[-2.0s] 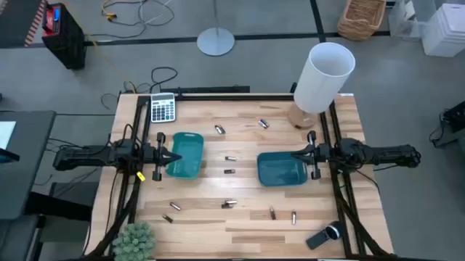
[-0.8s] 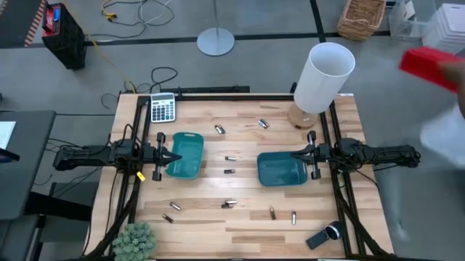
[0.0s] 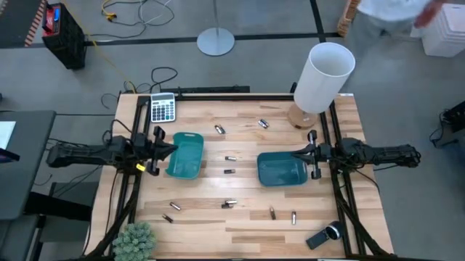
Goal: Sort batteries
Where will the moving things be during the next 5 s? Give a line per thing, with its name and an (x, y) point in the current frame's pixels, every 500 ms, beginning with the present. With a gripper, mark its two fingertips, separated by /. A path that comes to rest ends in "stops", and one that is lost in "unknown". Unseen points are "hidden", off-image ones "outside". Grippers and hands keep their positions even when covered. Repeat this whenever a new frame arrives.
red plastic bin: (429, 13) (318, 1) hidden hidden hidden hidden hidden hidden hidden hidden hidden
robot's left gripper: (178, 146)/(178, 146) (199, 130)/(200, 132) (219, 127)/(219, 131) (208, 167)/(206, 172) (181, 198)/(179, 204) (178, 204)/(175, 212) (177, 203)/(174, 211) (177, 202)/(175, 209) (176, 206)/(175, 208) (183, 202)/(182, 204) (193, 194)/(192, 196)
robot's right gripper: (292, 155)/(292, 153) (317, 136)/(317, 134) (318, 134)/(318, 132) (311, 137)/(310, 135) (311, 136)/(311, 134) (309, 137)/(308, 135) stops

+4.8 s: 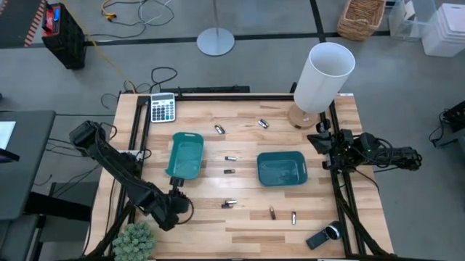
robot's left gripper: (188, 201)/(188, 203) (191, 172)/(192, 174) (187, 154)/(189, 158) (188, 146)/(192, 151) (194, 146)/(197, 152) (190, 152)/(191, 158) stops
robot's right gripper: (308, 138)/(307, 136) (308, 138)/(307, 136) (303, 140)/(303, 138) (289, 151)/(287, 144) (240, 168)/(239, 159) (221, 176)/(220, 167) (224, 178)/(224, 170) (228, 174)/(228, 166) (229, 175)/(229, 169) stops

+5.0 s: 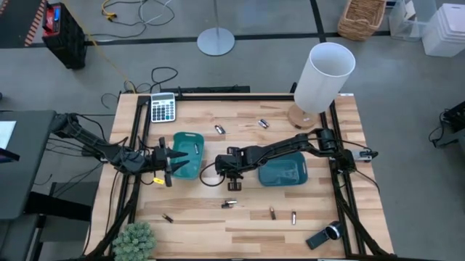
black and copper battery: hidden hidden hidden (257, 163) (273, 168) hidden hidden hidden hidden hidden hidden
robot's left gripper: (188, 154)/(189, 160) (188, 154)/(189, 160) (188, 154)/(189, 160) (188, 155)/(189, 161) (192, 151)/(194, 157) (221, 148)/(222, 155) (232, 151)/(233, 157) (231, 156)/(231, 161) (229, 160)/(229, 163) (231, 160)/(230, 162) (238, 160)/(238, 162)
robot's right gripper: (227, 174)/(227, 172) (217, 168)/(217, 166) (227, 161)/(227, 159) (262, 167)/(262, 165) (278, 169)/(280, 163) (274, 170)/(277, 160) (274, 173)/(277, 163) (274, 174)/(277, 164) (274, 173)/(276, 163) stops

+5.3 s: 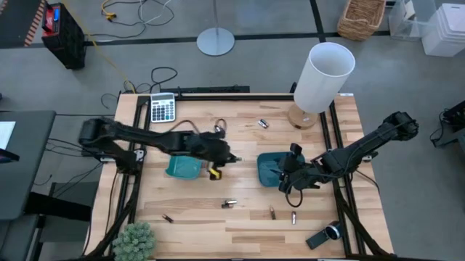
silver and black battery: (238, 159) (202, 154) (186, 155) (187, 158) (191, 159) (195, 159) stops
robot's left gripper: (235, 157)/(235, 160) (195, 151)/(196, 153) (185, 150)/(187, 154) (186, 161)/(187, 168) (184, 185)/(183, 192) (181, 200)/(179, 207) (173, 214)/(171, 222) (169, 217)/(167, 224) (169, 215)/(168, 218) (172, 214)/(171, 216) (184, 211)/(183, 213)
robot's right gripper: (271, 170)/(274, 160) (267, 168)/(270, 158) (262, 166)/(266, 156) (261, 166)/(265, 156) (261, 162)/(264, 153) stops

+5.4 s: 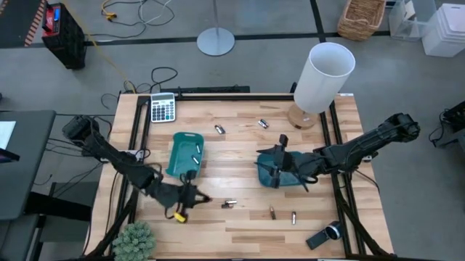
black and copper battery: (209, 199) (232, 170) (259, 161) (270, 164) (268, 166) stops
robot's left gripper: (210, 198)/(209, 200) (233, 162)/(233, 164) (266, 161)/(266, 163) (275, 163)/(275, 168) (263, 156)/(263, 159) (234, 155)/(234, 156) (223, 166)/(223, 169) (221, 172)/(221, 174) stops
robot's right gripper: (254, 163)/(257, 152) (267, 162)/(269, 150) (273, 160)/(276, 147) (278, 163)/(279, 150) (280, 168)/(282, 155) (276, 194)/(277, 182) (284, 214)/(288, 203) (291, 216)/(301, 210) (291, 217)/(301, 212) (290, 218)/(299, 214) (292, 215)/(296, 213)

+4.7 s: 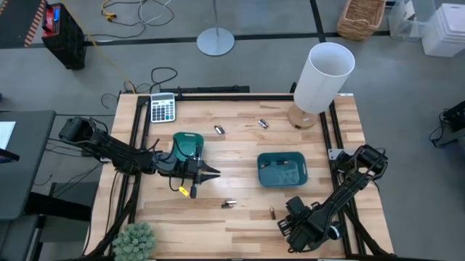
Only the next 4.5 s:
silver and black battery: hidden hidden hidden hidden hidden hidden (219, 158) (201, 156) hidden hidden
robot's left gripper: (221, 173)/(221, 175) (221, 173)/(220, 176) (221, 173)/(220, 176) (221, 173)/(220, 176) (221, 173)/(220, 176) (221, 172)/(220, 174) (209, 164)/(209, 167) (193, 159)/(193, 162) stops
robot's right gripper: (290, 217)/(297, 213) (292, 215)/(295, 213) (292, 214)/(294, 213) (291, 212)/(293, 211) (287, 210)/(289, 208) (266, 198)/(267, 197) (224, 168)/(225, 166) (202, 155)/(203, 153) (183, 157)/(184, 153) (186, 156)/(189, 146)

